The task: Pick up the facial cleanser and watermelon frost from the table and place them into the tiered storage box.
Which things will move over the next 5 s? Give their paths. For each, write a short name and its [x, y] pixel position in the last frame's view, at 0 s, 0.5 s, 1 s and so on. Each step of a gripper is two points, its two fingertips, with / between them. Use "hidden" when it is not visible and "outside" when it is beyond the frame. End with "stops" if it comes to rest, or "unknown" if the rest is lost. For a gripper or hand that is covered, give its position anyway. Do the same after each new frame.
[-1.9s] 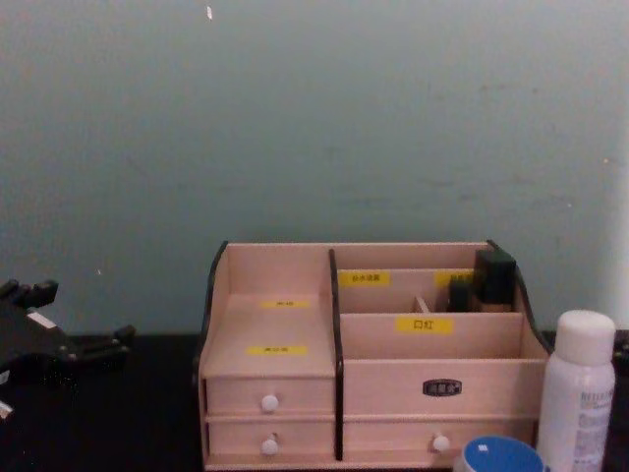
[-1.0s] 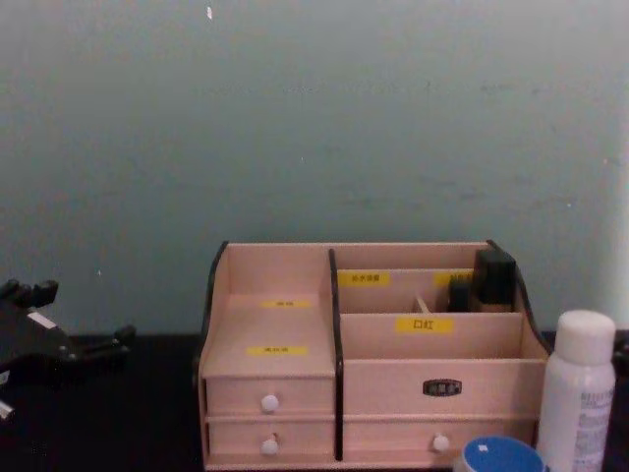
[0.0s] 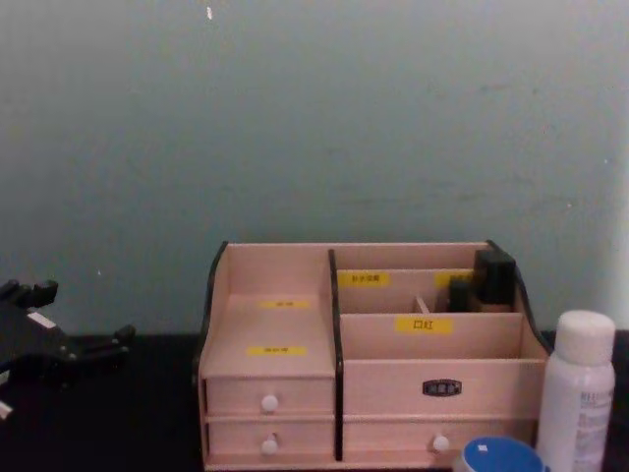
white spray bottle: [577, 403] [577, 403] [577, 403] [577, 403] [577, 403] [580, 402] [576, 374] [562, 306] [547, 239] [491, 215] [427, 204]
robot's right gripper: outside outside [585, 423]/outside [547, 411]/[618, 376] [540, 404]/[611, 373] [547, 400]/[602, 376] [555, 395]/[597, 377] [578, 325]/[619, 307] [536, 217]/[575, 202] [452, 200]/[489, 189] [402, 192]/[437, 182]

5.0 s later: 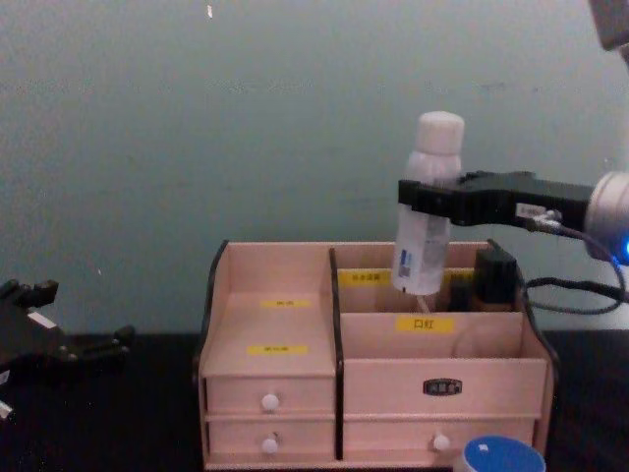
white spray bottle: [429, 204] [405, 216] [403, 237] [400, 258] [399, 271] [399, 278] [390, 283] [383, 283] stops
robot's right gripper: [405, 191]/[440, 181] [384, 202]/[419, 192] [378, 221]/[412, 210] [379, 250]/[413, 238] [378, 263]/[412, 251] [372, 265]/[418, 248] [368, 266]/[425, 246] [379, 250]/[436, 230] [426, 303]/[482, 275] [474, 394]/[525, 348] outside/[547, 420]

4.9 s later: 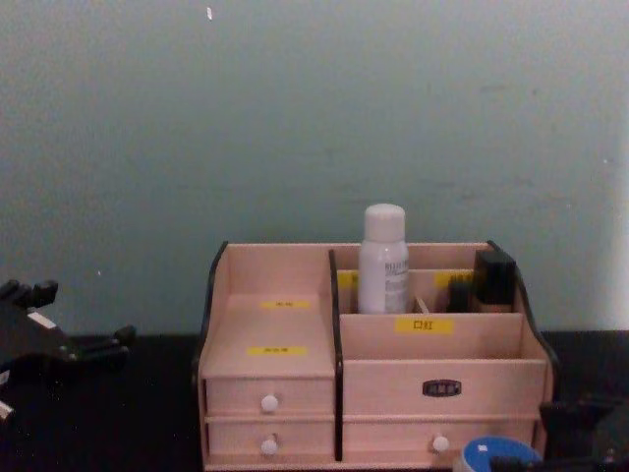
clear jar with blue lid: [497, 470] [497, 470] [497, 470] [497, 470] [497, 468] [496, 466] [490, 456] [433, 375] [362, 304] [311, 290] [284, 293]
robot's right gripper: [499, 470]/[546, 414] outside/[544, 436] outside/[539, 437] outside/[527, 442] outside/[526, 443] outside/[519, 450] [480, 465]/[514, 427] [422, 364]/[456, 330] [340, 290]/[376, 262] [281, 271]/[318, 247] [263, 289]/[300, 265]

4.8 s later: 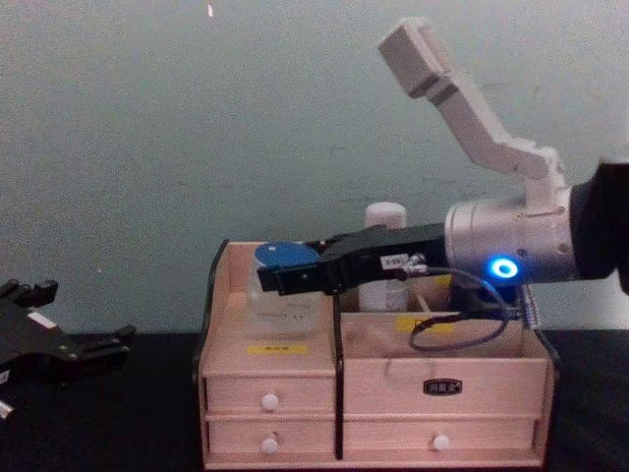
clear jar with blue lid: [284, 288] [283, 300] [281, 310] stops
robot's right gripper: [266, 279]/[302, 255] [263, 299]/[299, 274] [259, 300]/[303, 271] [256, 299]/[307, 266] [288, 191]/[343, 168] [435, 157]/[498, 140] [568, 216]/outside [583, 295]/outside [585, 308]/outside stops

